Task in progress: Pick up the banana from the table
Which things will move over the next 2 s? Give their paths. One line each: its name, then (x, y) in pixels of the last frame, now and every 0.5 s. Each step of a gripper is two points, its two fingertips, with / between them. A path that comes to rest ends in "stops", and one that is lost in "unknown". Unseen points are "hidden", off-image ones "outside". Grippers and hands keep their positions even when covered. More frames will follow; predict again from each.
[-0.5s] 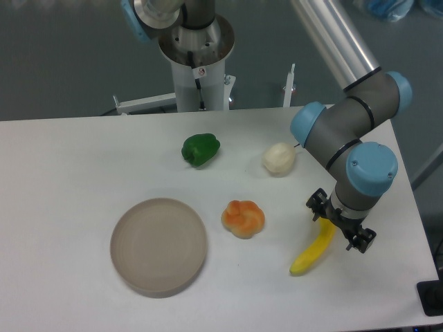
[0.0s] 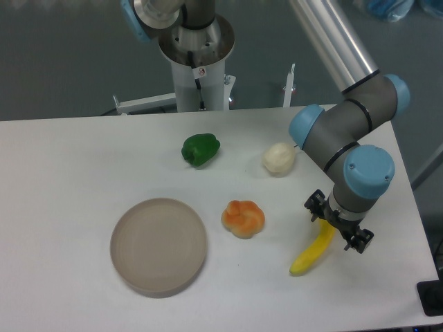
yellow banana: (319, 242) (319, 242) (319, 242) (318, 236) (317, 228)
robot gripper: (313, 221)/(347, 249) (303, 230)/(336, 256) (292, 239)/(325, 262) (299, 242)/(320, 257) (307, 239)/(323, 250)

